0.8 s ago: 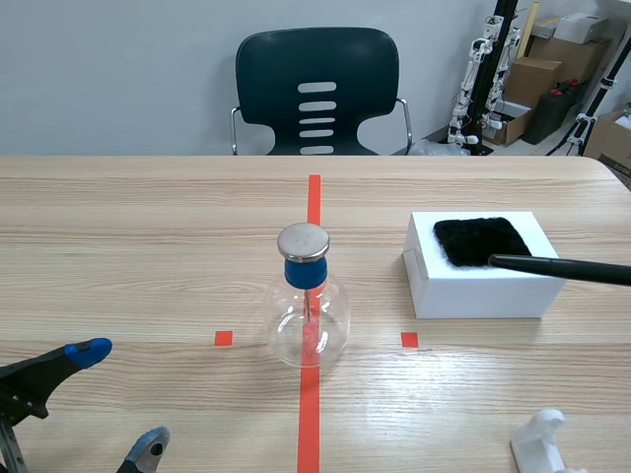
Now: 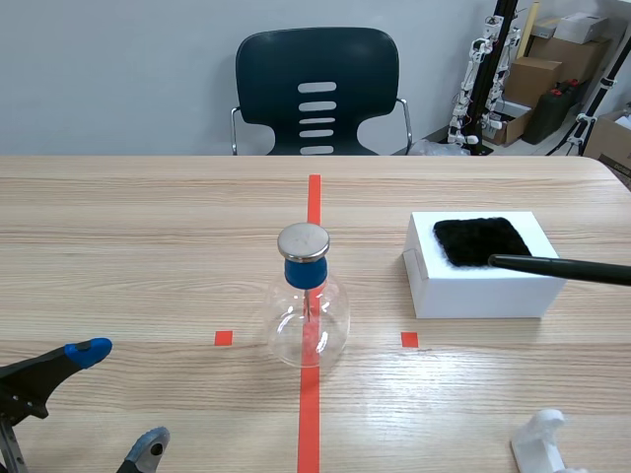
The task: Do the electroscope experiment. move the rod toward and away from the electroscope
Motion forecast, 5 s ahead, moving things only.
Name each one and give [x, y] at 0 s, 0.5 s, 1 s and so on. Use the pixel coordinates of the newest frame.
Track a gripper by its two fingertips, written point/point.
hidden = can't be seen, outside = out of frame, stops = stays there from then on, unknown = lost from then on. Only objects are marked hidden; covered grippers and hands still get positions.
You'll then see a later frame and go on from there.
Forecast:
black rubber rod: [566, 269] [574, 200] [527, 132] [472, 141] [448, 165] [451, 151] [500, 66] [531, 56] [535, 116] [536, 126] [536, 126]
right gripper: outside outside outside [575, 105]/[575, 131] [556, 121]/[558, 147] [564, 114]/[565, 141] outside outside outside outside outside

